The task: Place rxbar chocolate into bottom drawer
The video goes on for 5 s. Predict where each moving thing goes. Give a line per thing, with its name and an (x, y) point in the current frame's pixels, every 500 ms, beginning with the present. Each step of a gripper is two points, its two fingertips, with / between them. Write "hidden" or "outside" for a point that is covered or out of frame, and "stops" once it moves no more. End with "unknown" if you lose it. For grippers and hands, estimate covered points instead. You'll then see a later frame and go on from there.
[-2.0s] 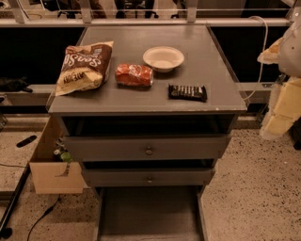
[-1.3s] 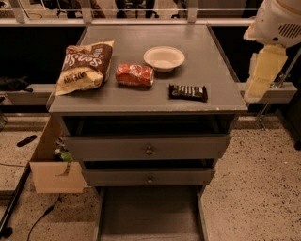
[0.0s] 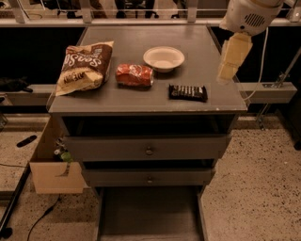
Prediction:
robot gripper with yellow fingers: (222, 82)/(220, 27) (208, 91)/(206, 41) (200, 97)/(197, 50) (195, 99)/(193, 55) (194, 99)/(192, 56) (194, 99)/(191, 57) (194, 100)/(191, 60) (195, 101)/(193, 63) (194, 102)/(193, 65) (194, 105)/(192, 69) (191, 109)/(190, 76)

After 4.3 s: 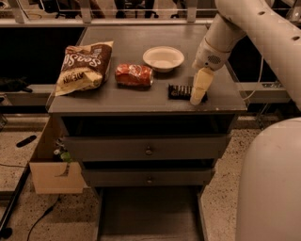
black RXBAR chocolate bar: (188, 93) (188, 93) (188, 92) (188, 91) (188, 90) (188, 90) (188, 90) (192, 88) (202, 81) (213, 81) (225, 103)
robot gripper with yellow fingers: (194, 103)/(192, 67) (192, 108)/(190, 74) (191, 106)/(189, 78) (189, 101)/(188, 80) (188, 96)/(188, 83) (188, 96)/(188, 83) (188, 96)/(188, 83) (192, 93)/(191, 80) (202, 87)/(201, 74) (214, 87)/(212, 73) (226, 110)/(223, 94)

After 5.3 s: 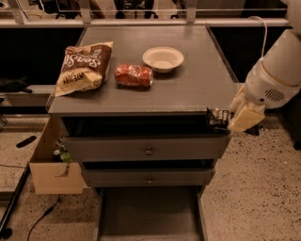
black RXBAR chocolate bar: (233, 121) (232, 132) (228, 148) (224, 163) (219, 173) (210, 181) (195, 186) (193, 189) (186, 199) (180, 209) (176, 210)
robot gripper with yellow fingers: (234, 130)/(230, 112) (231, 141)/(228, 122) (227, 157)/(225, 138) (223, 170)/(222, 151) (217, 180)/(217, 161) (209, 188)/(210, 170) (194, 192)/(197, 176) (191, 195)/(194, 179) (184, 205)/(187, 190) (178, 214)/(180, 200) (174, 215)/(177, 203)

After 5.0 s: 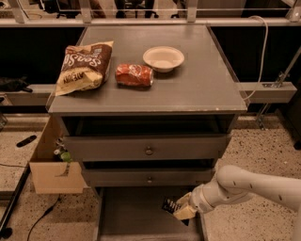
black RXBAR chocolate bar: (176, 210) (174, 213) (171, 214) (169, 216) (166, 217) (164, 218) (162, 221) (159, 224) stops
robot gripper with yellow fingers: (174, 215)/(177, 203) (172, 217)/(175, 205) (169, 218)/(172, 207) (167, 220)/(170, 209) (164, 221)/(167, 210) (162, 222)/(166, 211) (160, 225)/(163, 215) (157, 228)/(160, 218) stops

